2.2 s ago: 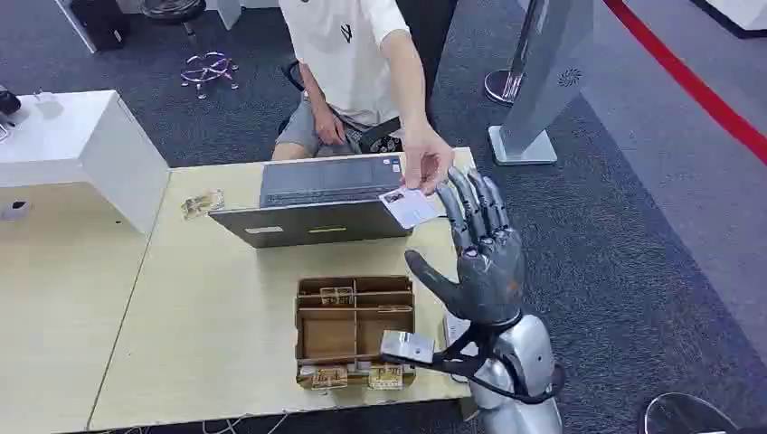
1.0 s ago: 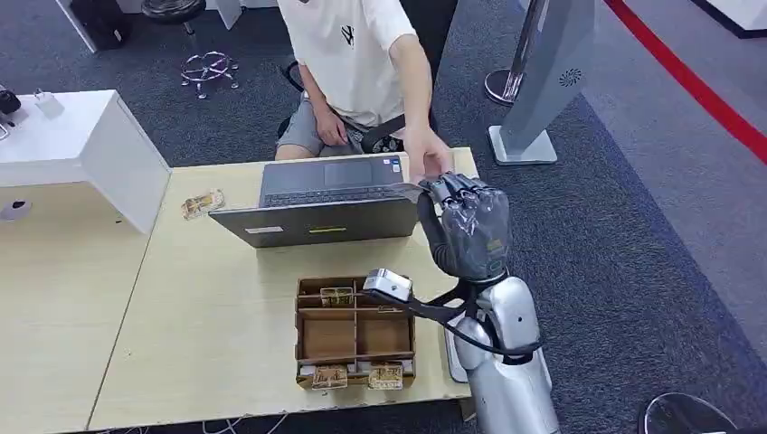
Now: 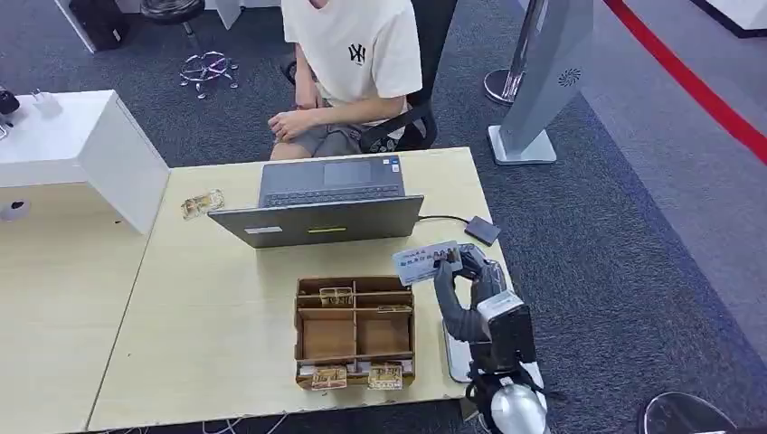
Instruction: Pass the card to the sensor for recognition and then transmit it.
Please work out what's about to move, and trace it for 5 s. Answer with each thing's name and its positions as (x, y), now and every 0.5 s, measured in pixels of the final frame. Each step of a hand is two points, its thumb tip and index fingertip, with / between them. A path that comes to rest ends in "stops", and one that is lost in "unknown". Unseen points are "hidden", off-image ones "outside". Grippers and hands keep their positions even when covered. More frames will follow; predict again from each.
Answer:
white ID card: (427, 263) (447, 293) (468, 324) (480, 335) (480, 338) (478, 340) (480, 340) (483, 339) (485, 337) (495, 321) (465, 267)
robot hand: (442, 265)/(448, 253) (462, 294)/(469, 282) (482, 324)/(489, 311) (493, 336)/(500, 323) (494, 339)/(501, 325) (492, 340)/(500, 326) (494, 340)/(502, 326) (496, 340)/(503, 325) (499, 338)/(505, 324) (513, 327)/(518, 311) (481, 272)/(484, 256)
human hand on the left: (314, 109)/(306, 117) (313, 108)/(304, 115) (313, 106)/(303, 114) (312, 103)/(301, 108) (310, 97)/(300, 102) (310, 94)/(300, 100) (310, 92)/(300, 98) (310, 93)/(299, 99) (310, 98)/(298, 104) stops
human hand on the right: (274, 119)/(270, 127) (276, 120)/(272, 129) (278, 121)/(274, 130) (273, 116)/(267, 124) (265, 106)/(260, 114) (264, 101)/(258, 109) (265, 99)/(259, 108) (275, 101)/(268, 110) (300, 108)/(291, 119) (308, 116)/(301, 128) (307, 106)/(300, 117)

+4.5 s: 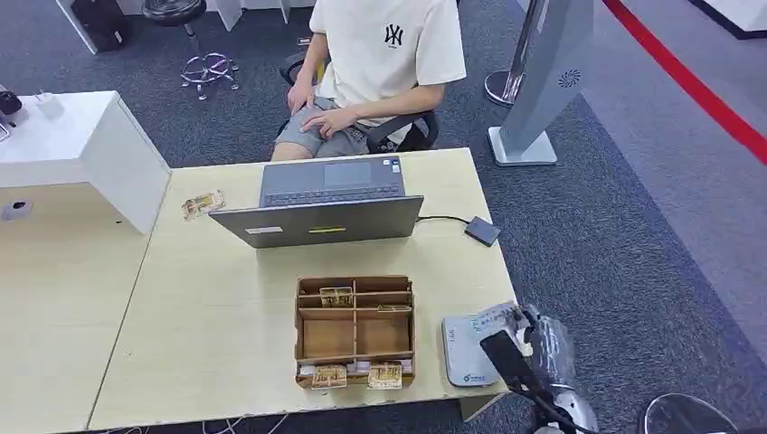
white ID card: (495, 321) (465, 267) (436, 213) (410, 165) (399, 142) (314, 111) (268, 101) hidden hidden hidden (289, 125)
robot hand: (513, 327)/(518, 311) (481, 272)/(484, 256) (449, 218)/(450, 202) (421, 170)/(421, 154) (408, 149)/(408, 131) (398, 165)/(394, 113) (396, 225)/(406, 158) (382, 284)/(395, 226) (370, 314)/(376, 265) (366, 330)/(369, 294) (367, 339)/(368, 310)
human hand on the left: (310, 104)/(297, 114) (311, 100)/(298, 109) (311, 96)/(298, 104) (311, 94)/(298, 102) (309, 100)/(298, 109) (291, 97)/(281, 104) (278, 96)/(268, 102) (275, 100)/(263, 105) (278, 106)/(266, 113) (285, 114)/(275, 124) (288, 117)/(279, 130)
human hand on the right: (308, 116)/(301, 128) (307, 106)/(300, 117) (306, 96)/(299, 106) (315, 92)/(309, 103) (365, 115)/(362, 131) (318, 107)/(315, 119) (272, 102)/(267, 109) (268, 108)/(262, 115) (274, 111)/(267, 121) (287, 114)/(277, 129) (291, 116)/(282, 134)

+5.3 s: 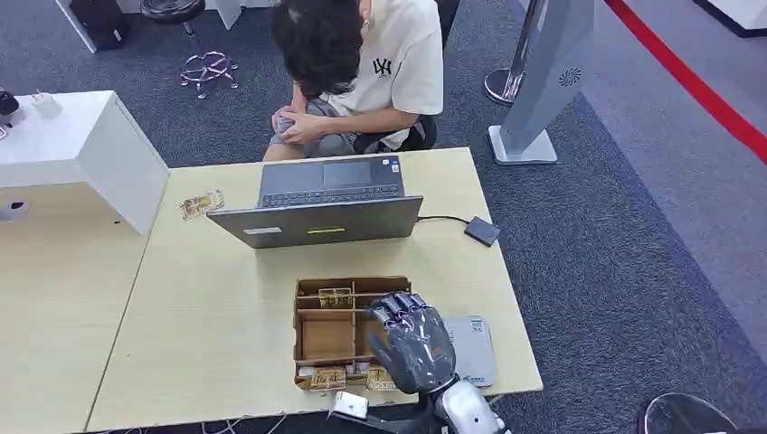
white ID card: (285, 125) (273, 109) (281, 119) (286, 127) (289, 132) (276, 122) (266, 115) (279, 123) (291, 132) (283, 123) (272, 108)
gold patterned card: hidden (394, 311) (394, 311) (395, 311) (397, 311) (441, 261) (417, 251) (383, 218) (349, 185) (346, 169) (273, 117)
robot hand: (372, 338)/(373, 308) (383, 324)/(381, 294) (389, 325)/(388, 295) (392, 321)/(392, 297) (393, 314)/(393, 300) (463, 267)/(467, 253) (433, 257)/(437, 241) (386, 227)/(387, 210) (340, 197)/(337, 179) (342, 179)/(338, 159) (326, 206)/(328, 125)
human hand on the left: (286, 115)/(276, 128) (274, 102)/(265, 114) (281, 110)/(272, 123) (286, 117)/(276, 130) (289, 121)/(279, 134) (277, 113)/(266, 125) (270, 106)/(259, 116) (288, 116)/(270, 126) (306, 126)/(282, 137) (296, 117)/(271, 129) (284, 103)/(259, 110)
human hand on the right: (286, 115)/(279, 134) (274, 104)/(266, 121) (282, 111)/(275, 130) (288, 117)/(282, 136) (292, 121)/(286, 141) (278, 113)/(271, 133) (266, 109)/(258, 126) (297, 113)/(291, 129) (327, 117)/(324, 133) (362, 146)/(375, 155) (285, 111)/(280, 120)

